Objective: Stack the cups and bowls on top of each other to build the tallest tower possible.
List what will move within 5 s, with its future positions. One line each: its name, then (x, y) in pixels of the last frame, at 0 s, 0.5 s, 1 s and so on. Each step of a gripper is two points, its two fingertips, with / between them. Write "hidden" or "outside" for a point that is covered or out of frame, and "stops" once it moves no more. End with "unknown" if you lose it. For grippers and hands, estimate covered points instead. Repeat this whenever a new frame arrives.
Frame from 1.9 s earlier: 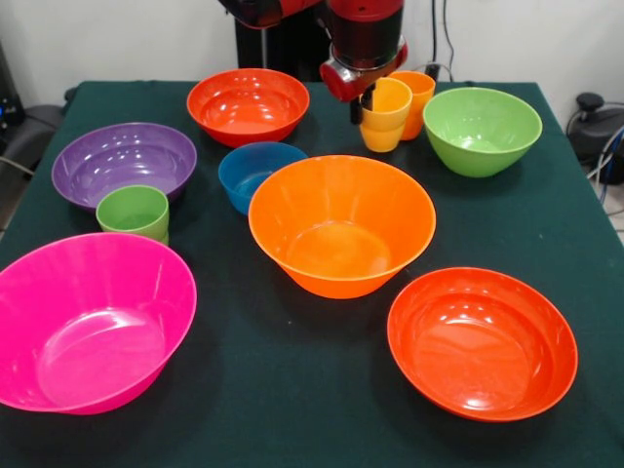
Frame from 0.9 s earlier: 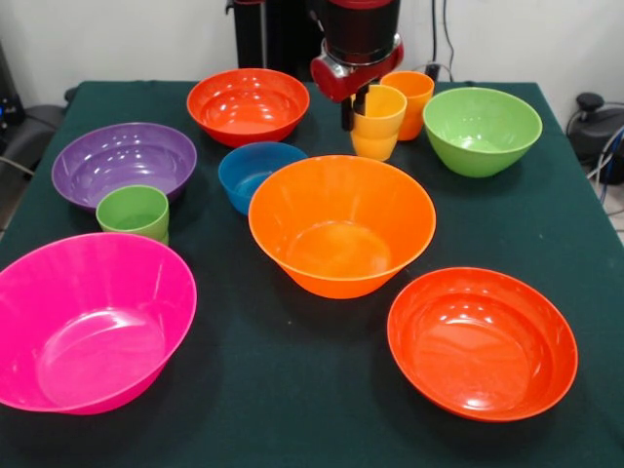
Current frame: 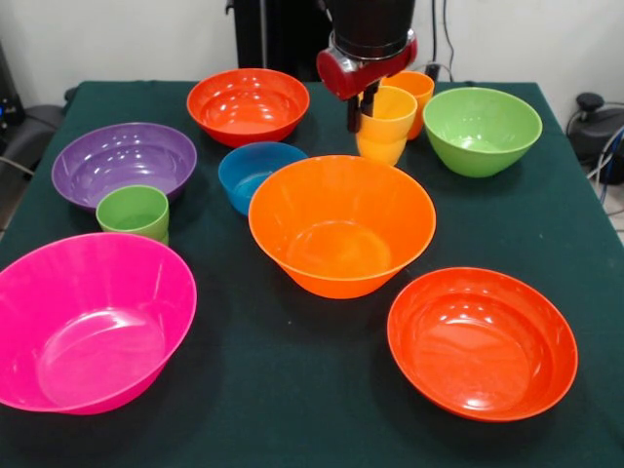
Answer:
yellow cup: (385, 127) (387, 111) (389, 96) (404, 97) (448, 117) (488, 135) (479, 149) (462, 165) (452, 181) (441, 195) (431, 199)
gripper: (364, 127)/(364, 127) (364, 112)/(364, 112) (363, 93)/(363, 93) (376, 94)/(376, 94) (420, 113)/(420, 113) (462, 131)/(462, 131) (452, 144)/(452, 144) (437, 162)/(437, 162) (430, 178)/(430, 178) (414, 197)/(414, 197) (408, 200)/(408, 200)

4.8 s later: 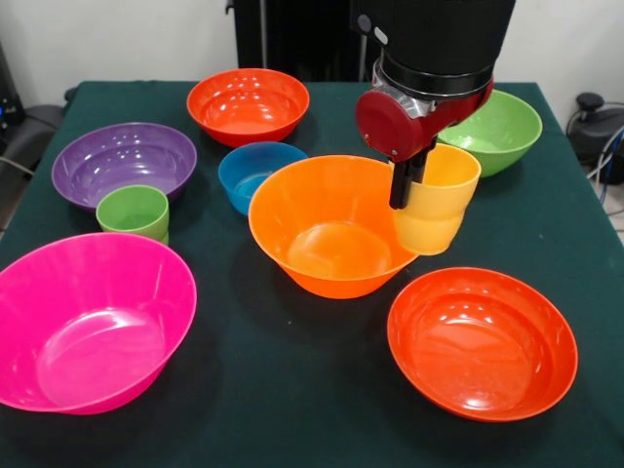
yellow cup: (434, 199) (427, 200) (413, 201) (371, 200) (337, 200) (351, 204) (356, 211) (361, 220) (369, 228) (372, 231) (370, 235)
gripper: (410, 199)/(410, 199) (402, 200)/(402, 200) (391, 200)/(391, 200) (341, 200)/(341, 200) (308, 200)/(308, 200) (323, 205)/(323, 205) (329, 212)/(329, 212) (335, 223)/(335, 223) (344, 234)/(344, 234) (349, 238)/(349, 238) (350, 239)/(350, 239)

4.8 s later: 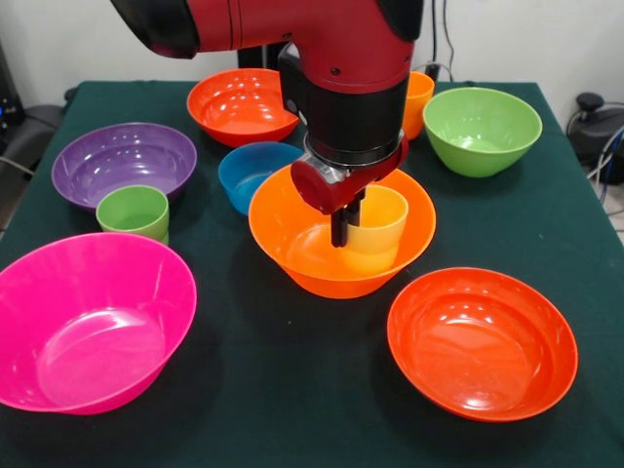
yellow cup: (373, 232) (365, 239) (357, 243) stops
gripper: (350, 238)/(350, 238) (352, 240)/(352, 240) (367, 230)/(339, 251) (367, 232)/(340, 253) (370, 225)/(342, 246) (374, 191)/(346, 211) (370, 173)/(341, 193) (361, 169)/(331, 188) (344, 170)/(313, 187) (321, 185)/(288, 203) (279, 213)/(242, 230)

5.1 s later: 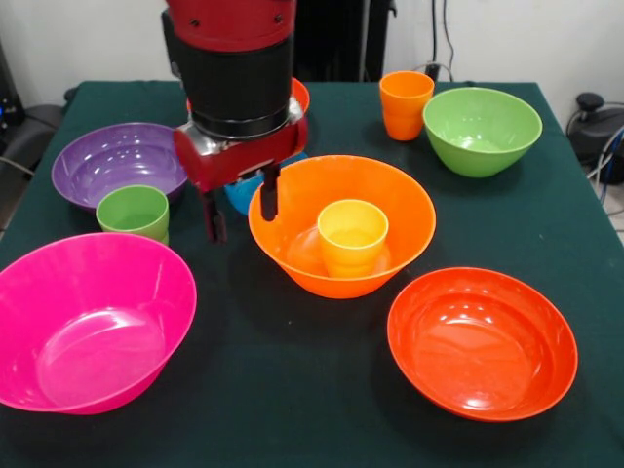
gripper: (277, 214)/(240, 231) (237, 223)/(199, 239) (204, 211)/(164, 227) (199, 192)/(159, 206) (200, 176)/(163, 191) (191, 175)/(154, 189) (200, 185)/(164, 200) (204, 190)/(168, 205) (204, 191)/(168, 206) (201, 190)/(165, 205) (190, 188)/(154, 202)

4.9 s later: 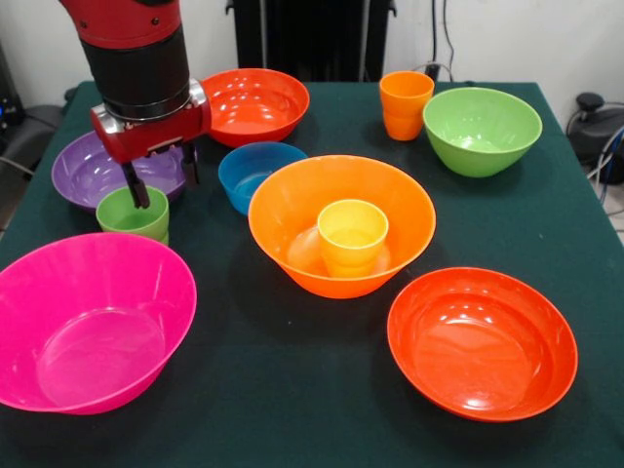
green cup: (135, 222) (135, 222) (135, 222) (135, 222) (135, 222) (135, 222) (141, 222) (151, 220) (155, 219) (152, 222) (149, 224)
gripper: (190, 188)/(155, 202) (182, 187)/(147, 201) (169, 191)/(133, 203) (171, 189)/(136, 201) (172, 188)/(138, 201) (182, 189)/(148, 203) (201, 200)/(169, 214) (215, 204)/(184, 219) (214, 204)/(184, 219) (194, 211)/(189, 214) (186, 212)/(186, 212)

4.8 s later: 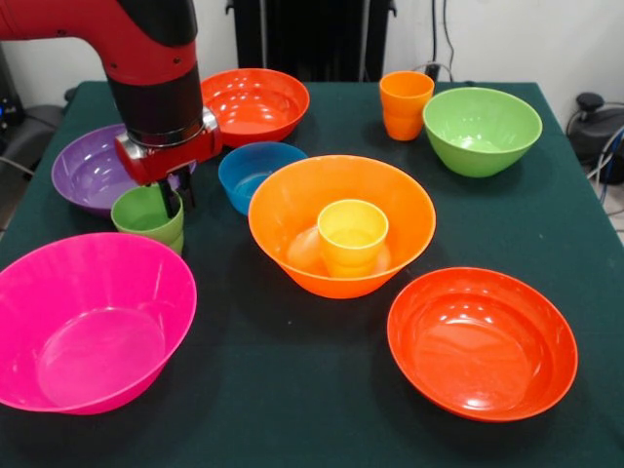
green cup: (149, 224) (149, 224) (153, 225) (164, 227) (174, 229) (182, 230) (178, 233) (163, 237) (147, 225) (141, 212) (175, 201)
large pink bowl: (86, 323) (86, 323) (86, 323) (86, 323) (86, 323) (85, 325) (77, 334) (63, 349) (60, 351) stops
gripper: (187, 212)/(187, 212) (186, 212)/(186, 212) (188, 212)/(188, 212) (201, 212)/(201, 212) (208, 212)/(208, 212) (219, 212)/(219, 212) (217, 213)/(217, 213) (201, 218)/(201, 218) (189, 205)/(189, 205) (182, 190)/(182, 190) (217, 179)/(217, 179)

